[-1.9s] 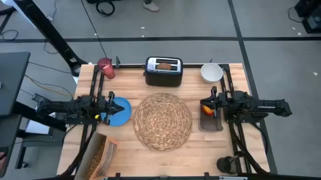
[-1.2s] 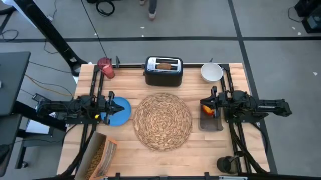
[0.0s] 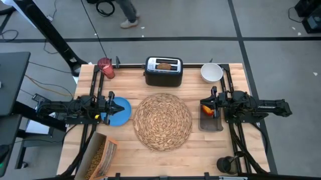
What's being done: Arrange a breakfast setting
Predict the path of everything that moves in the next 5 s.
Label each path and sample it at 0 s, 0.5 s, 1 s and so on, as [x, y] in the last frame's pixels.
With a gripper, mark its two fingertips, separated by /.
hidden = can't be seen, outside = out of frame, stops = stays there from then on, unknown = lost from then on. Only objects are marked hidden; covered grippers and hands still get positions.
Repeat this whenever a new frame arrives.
white bowl: [212, 73] [212, 73] [212, 73] [212, 73] [212, 73] [212, 73] [212, 73] [212, 73] [213, 72] [213, 73] [182, 96]
robot's left gripper: [125, 108]/[125, 109] [123, 106]/[123, 107] [123, 105]/[123, 105] [121, 103]/[121, 103] [118, 100]/[118, 101] stops
robot's right gripper: [199, 102]/[199, 101] [199, 99]/[199, 98] [201, 90]/[202, 89] [201, 91]/[201, 91] [206, 83]/[207, 83] [204, 73]/[208, 71] [204, 80]/[208, 77] [207, 84]/[210, 81] [209, 83]/[209, 82] [211, 76]/[211, 76] [181, 108]/[181, 108]

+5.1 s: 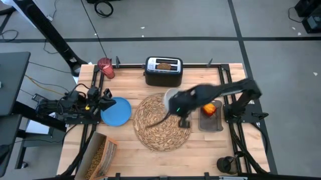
white bowl: [176, 100] [168, 107] [165, 110] stops
orange cereal box: [96, 159] [96, 159] [96, 159] [96, 159] [96, 159] [96, 159] [96, 159] [98, 157] [103, 152] [107, 148] [113, 145]
robot's left gripper: [116, 102]/[116, 103] [110, 103]/[110, 104] [94, 110]/[94, 111] [95, 109]/[94, 111] [91, 118]/[90, 122] [88, 145]/[91, 148] [88, 147]/[92, 150] [91, 152]/[93, 154] [95, 150]/[95, 150] [104, 144]/[104, 144] [112, 136]/[112, 136]
robot's right gripper: [175, 116]/[175, 116] [171, 120]/[171, 120] [171, 120]/[171, 120] [173, 123]/[173, 122] [173, 123]/[170, 117] [170, 120]/[168, 110] [177, 123]/[174, 113] [173, 141]/[169, 131] [152, 154]/[149, 141] [132, 150]/[129, 134] [130, 147]/[127, 131]

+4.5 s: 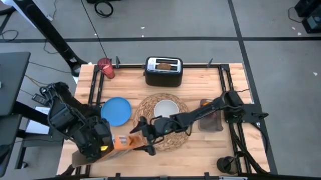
orange cereal box: [107, 148] [113, 145] [119, 141] [125, 138] [165, 103] [183, 90] [190, 83] [191, 76] [178, 62] [153, 42] [148, 36]
robot's left gripper: [104, 144]/[104, 144] [112, 136]/[112, 136] [118, 131]/[118, 132] [102, 109]/[100, 115] [114, 91]/[113, 103] [156, 91]/[156, 111] [164, 91]/[164, 112] [175, 78]/[178, 97] [171, 76]/[173, 89] [142, 47]/[145, 60] [152, 45]/[153, 59]
robot's right gripper: [132, 150]/[129, 134] [130, 147]/[127, 131] [130, 142]/[128, 135] [139, 138]/[137, 132] [178, 107]/[175, 100] [192, 94]/[189, 88] [198, 86]/[196, 79] [194, 84]/[192, 77] [207, 79]/[203, 65] [210, 74]/[209, 59] [184, 80]/[182, 63]

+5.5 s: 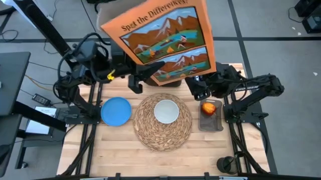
orange cereal box: [160, 38] [171, 41] [170, 39] [169, 37] [176, 36] [185, 35] [202, 47] [216, 67] [213, 78] [204, 87] [197, 92]
robot's left gripper: [162, 48]/[163, 62] [172, 51]/[174, 64] [174, 52]/[176, 66] [170, 51]/[173, 69] [151, 59]/[152, 76] [142, 68]/[142, 85] [149, 65]/[151, 80] [149, 64]/[155, 75] [153, 69]/[161, 80] [146, 76]/[155, 86] [138, 86]/[148, 96]
robot's right gripper: [186, 76]/[182, 57] [193, 72]/[189, 51] [194, 67]/[191, 51] [194, 65]/[192, 49] [206, 59]/[204, 44] [205, 63]/[205, 51] [219, 73]/[216, 63] [234, 86]/[227, 76] [233, 91]/[227, 82] [221, 98]/[216, 88] [213, 102]/[208, 93]

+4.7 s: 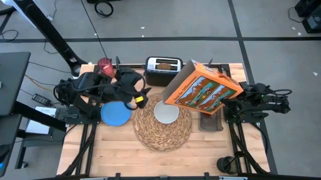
white bowl: [166, 111] [166, 111] [166, 111] [166, 111] [166, 111] [166, 111] [166, 111] [166, 111] [165, 111] [161, 111] [157, 111]
orange cereal box: [201, 89] [194, 95] [196, 92] [203, 84] [208, 81] [208, 80] [206, 80] [203, 79] [202, 78] stops
robot's left gripper: [142, 79]/[151, 89] [140, 89]/[149, 99] [144, 96]/[153, 106] [150, 111]/[161, 117] [154, 102]/[163, 105] [154, 102]/[163, 106] [140, 95]/[149, 101] [150, 104]/[157, 107] [152, 107]/[157, 109] [152, 107]/[153, 107] [149, 107]/[149, 108]
robot's right gripper: [218, 99]/[213, 90] [211, 103]/[207, 95] [210, 104]/[205, 95] [220, 97]/[214, 88] [223, 95]/[217, 87] [224, 95]/[218, 86] [224, 95]/[217, 86] [219, 93]/[214, 85] [217, 93]/[212, 85] stops

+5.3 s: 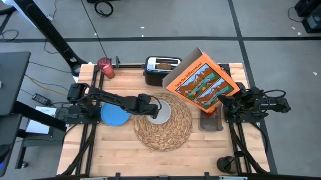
orange cereal box: [201, 81] [196, 88] [190, 97] [188, 102] [187, 102] [186, 102] stops
robot's left gripper: [147, 108]/[149, 109] [142, 105]/[147, 107] [134, 104]/[139, 106] [134, 104]/[139, 107] [134, 104]/[139, 106] [134, 103]/[139, 106] [134, 103]/[139, 106] [135, 104]/[140, 107] [136, 104]/[140, 107] [138, 104]/[142, 108] [138, 104]/[143, 108]
robot's right gripper: [217, 95]/[212, 87] [213, 98]/[209, 90] [206, 105]/[202, 97] [204, 106]/[202, 98] [201, 107]/[200, 99] [200, 107]/[199, 98] [201, 106]/[200, 97] stops

